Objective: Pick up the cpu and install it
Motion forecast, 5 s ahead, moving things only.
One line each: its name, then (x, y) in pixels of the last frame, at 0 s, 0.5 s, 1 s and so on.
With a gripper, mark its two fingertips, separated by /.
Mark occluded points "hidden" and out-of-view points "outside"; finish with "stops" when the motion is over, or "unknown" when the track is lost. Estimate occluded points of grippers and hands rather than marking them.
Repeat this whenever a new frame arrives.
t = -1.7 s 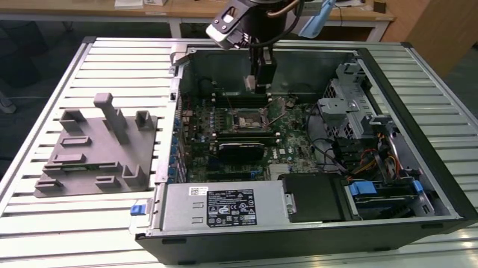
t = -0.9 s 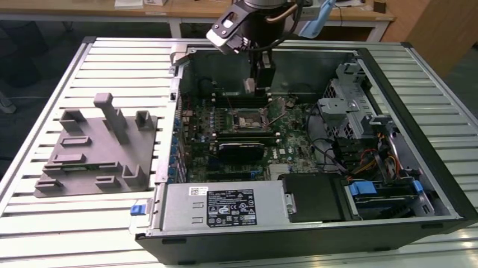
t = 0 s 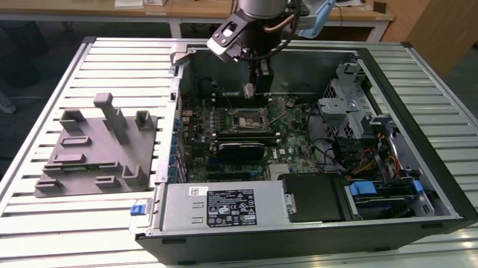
silver square CPU: (253, 91) (253, 93) (253, 96) (252, 98) (252, 100) (251, 102) (250, 103) (249, 105) stops
gripper: (257, 103)/(254, 89) (257, 106)/(253, 92) (256, 109)/(253, 95) (255, 111)/(253, 97) (255, 112)/(252, 98) (254, 115)/(251, 101) (252, 116)/(250, 102) (252, 118)/(249, 104) (251, 119)/(249, 105) stops

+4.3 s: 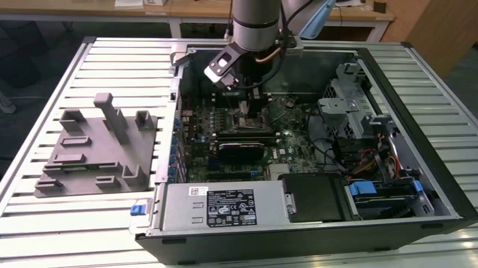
silver square CPU: (249, 107) (249, 108) (249, 110) (249, 111) (249, 113) (249, 116) stops
gripper: (251, 120)/(249, 106) (251, 121)/(249, 107) (250, 121)/(248, 108) (250, 123)/(248, 109) (250, 125)/(248, 111) (249, 128)/(247, 114) stops

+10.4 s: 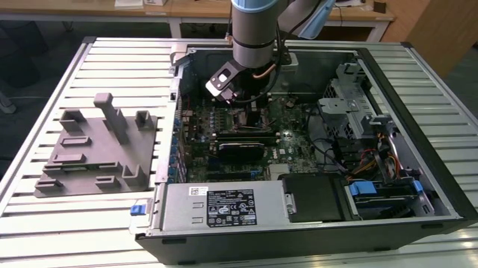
gripper: (250, 129)/(248, 116) (250, 129)/(248, 116) (249, 129)/(248, 116) (250, 130)/(248, 115) (250, 129)/(248, 114) (250, 126)/(248, 114) (249, 122)/(249, 116) (249, 118)/(249, 117) (249, 116)/(249, 116) stops

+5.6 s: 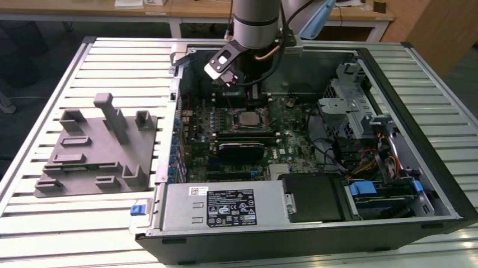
gripper: (250, 112)/(250, 112) (250, 111)/(250, 111) (250, 109)/(250, 109) (250, 107)/(250, 107) (250, 104)/(250, 104) (251, 98)/(251, 98) (252, 99)/(251, 99) (252, 101)/(252, 101) (256, 101)/(256, 101) (259, 101)/(259, 101) (262, 101)/(262, 101)

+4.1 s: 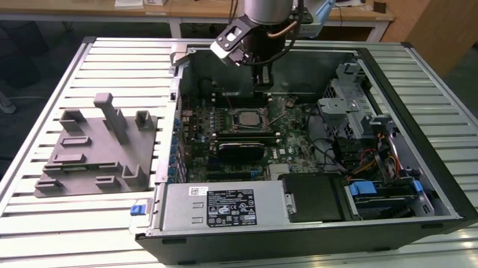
gripper: (257, 101)/(257, 101) (259, 101)/(259, 101) (263, 101)/(263, 101) (265, 101)/(265, 100) (268, 101)/(268, 101) (271, 102)/(271, 102) (274, 103)/(274, 103) (277, 103)/(277, 103) (279, 104)/(279, 104) stops

